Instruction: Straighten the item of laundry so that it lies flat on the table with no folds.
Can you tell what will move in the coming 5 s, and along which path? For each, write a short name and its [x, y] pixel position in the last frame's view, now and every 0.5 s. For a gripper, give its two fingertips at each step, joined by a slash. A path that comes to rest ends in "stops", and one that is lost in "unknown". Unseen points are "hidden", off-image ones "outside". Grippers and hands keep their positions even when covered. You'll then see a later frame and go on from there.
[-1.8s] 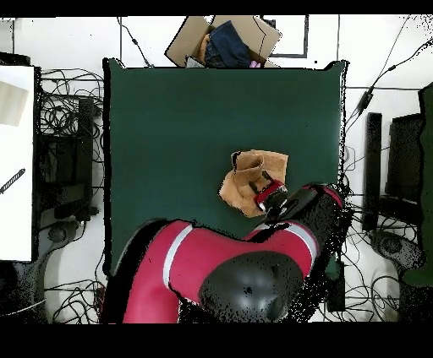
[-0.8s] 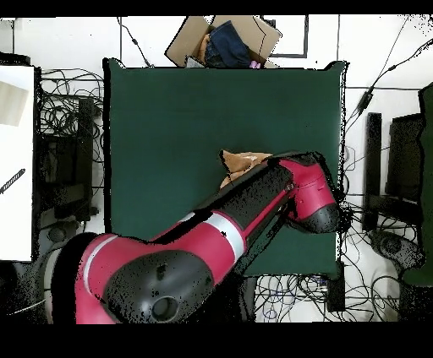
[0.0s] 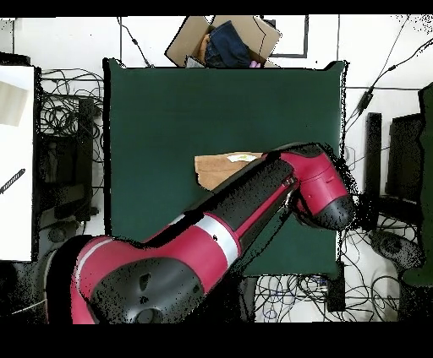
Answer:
gripper: [279, 189]/[291, 183] [278, 187]/[290, 181] [278, 191]/[290, 186] [277, 195]/[289, 189] [278, 198]/[290, 193] [277, 198]/[290, 193] [277, 200]/[289, 195] [262, 208]/[272, 203] [249, 209]/[257, 204] [246, 202]/[254, 196] [244, 195]/[250, 189]

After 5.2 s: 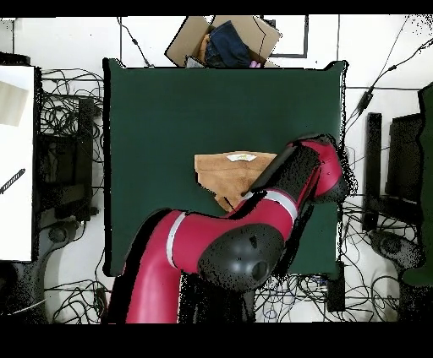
tan towel: [246, 180] [246, 180] [246, 180] [246, 179] [246, 177] [249, 174] [252, 170] [256, 166] [260, 162] [263, 157] [265, 155]
gripper: [244, 195]/[250, 188] [246, 193]/[251, 186] [246, 191]/[250, 184] [247, 190]/[251, 183] [249, 187]/[253, 180] [255, 183]/[258, 175] [258, 179]/[260, 172] [263, 175]/[265, 167] [268, 170]/[270, 161] [272, 167]/[273, 158] [275, 164]/[275, 155]

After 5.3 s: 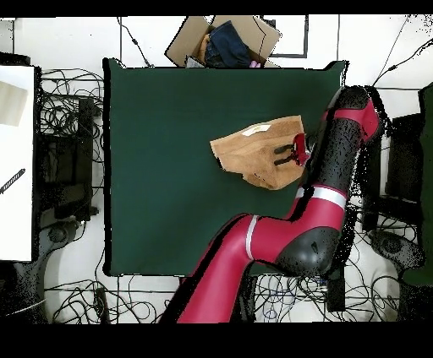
gripper: [275, 163]/[275, 154] [277, 161]/[277, 152] [279, 160]/[278, 150] [278, 159]/[277, 150] [268, 150]/[268, 141] [267, 134]/[269, 126] [270, 128]/[273, 120] [258, 120]/[264, 112] [251, 103]/[260, 94] [260, 95]/[272, 83] [261, 86]/[276, 72]

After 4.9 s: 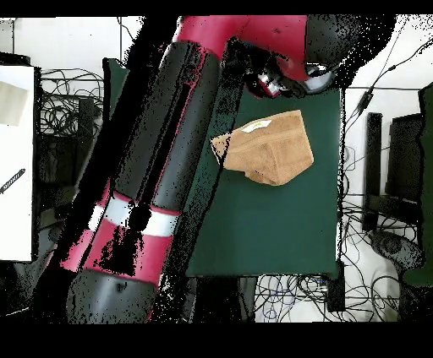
gripper: [264, 89]/[278, 76] [243, 90]/[258, 75] [229, 126]/[244, 113] [248, 142]/[265, 131] [265, 159]/[283, 151] [277, 183]/[296, 177] [294, 195]/[312, 190] [304, 200]/[322, 195] [301, 207]/[318, 202] [296, 214]/[311, 209] [295, 226]/[310, 222]

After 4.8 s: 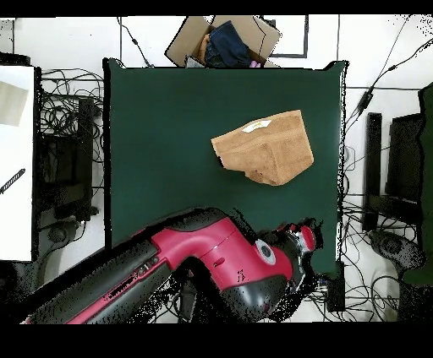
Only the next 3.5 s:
gripper: [295, 223]/[310, 219] [299, 233]/[315, 229] [310, 238]/[326, 236] [315, 241]/[331, 240] [317, 239]/[332, 236] [301, 241]/[315, 237] [277, 249]/[288, 243] [277, 272]/[289, 268]

